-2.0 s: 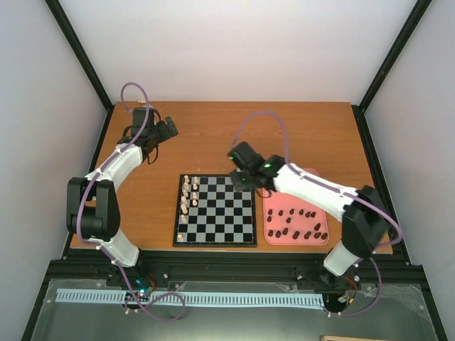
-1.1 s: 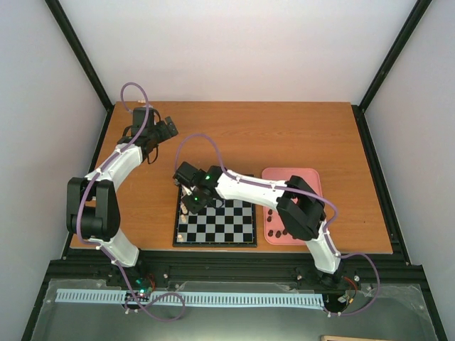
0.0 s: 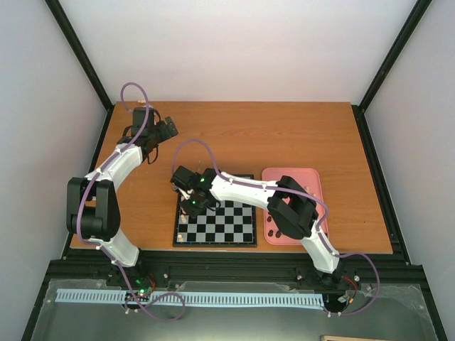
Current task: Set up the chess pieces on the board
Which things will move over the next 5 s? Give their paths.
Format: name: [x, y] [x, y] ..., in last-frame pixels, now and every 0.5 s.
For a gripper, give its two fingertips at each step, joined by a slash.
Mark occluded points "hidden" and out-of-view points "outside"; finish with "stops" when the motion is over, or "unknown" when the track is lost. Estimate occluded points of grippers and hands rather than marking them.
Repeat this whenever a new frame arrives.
robot's right gripper: [191, 210]/[193, 209] [191, 211]/[195, 207] [195, 209]/[203, 202] [263, 186]/[275, 183] [298, 185]/[311, 186] [303, 186]/[314, 187] [306, 187]/[309, 188] [295, 175]/[298, 175] [216, 193]/[219, 192] [195, 215]/[198, 213] [191, 219]/[193, 217]

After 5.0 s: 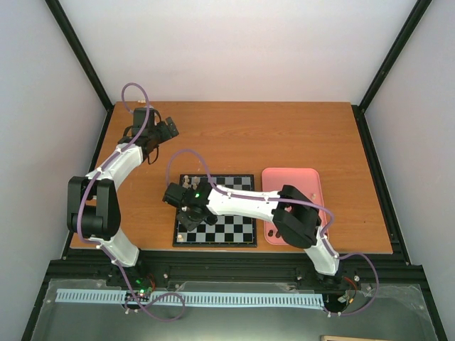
robot's right gripper: [191, 219]/[193, 217] [190, 220]/[193, 218] [190, 218]/[192, 216] [189, 218]/[191, 216] [189, 218]/[191, 216] [188, 218]/[191, 216] [188, 220]/[192, 216] [189, 223]/[196, 217] [196, 214]/[206, 204] [278, 194]/[292, 192] [294, 191]/[307, 192]

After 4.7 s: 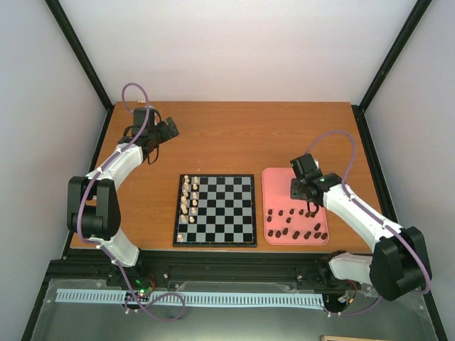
robot's right gripper: [296, 189]/[311, 190] [295, 192]/[308, 193] [299, 193]/[308, 194] [301, 195]/[304, 195] [241, 180]/[243, 179] [201, 225]/[203, 223] [189, 231]/[191, 229] stops

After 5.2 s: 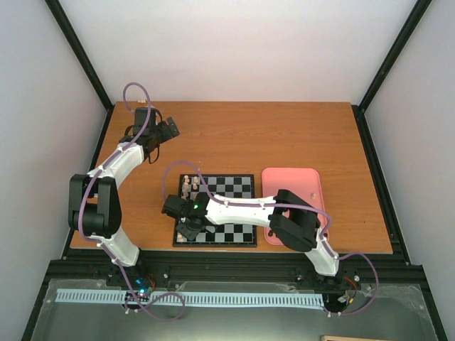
robot's right gripper: [189, 228]/[192, 225] [187, 231]/[193, 224] [199, 218]/[209, 208] [287, 196]/[301, 195] [307, 195]/[321, 198] [310, 194]/[318, 196] [311, 194]/[314, 195] [237, 182]/[239, 182] [197, 226]/[199, 225] [190, 237]/[192, 235] [190, 237]/[192, 235]

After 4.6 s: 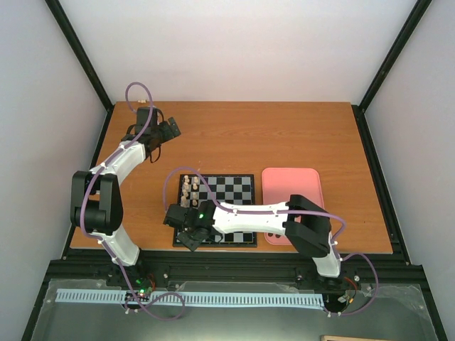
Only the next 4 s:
robot's right gripper: [190, 237]/[192, 235] [190, 236]/[192, 235] [189, 237]/[191, 235] [189, 237]/[191, 235] [189, 239]/[193, 234] [189, 236]/[201, 222] [238, 185]/[264, 175] [276, 139]/[304, 139] unknown

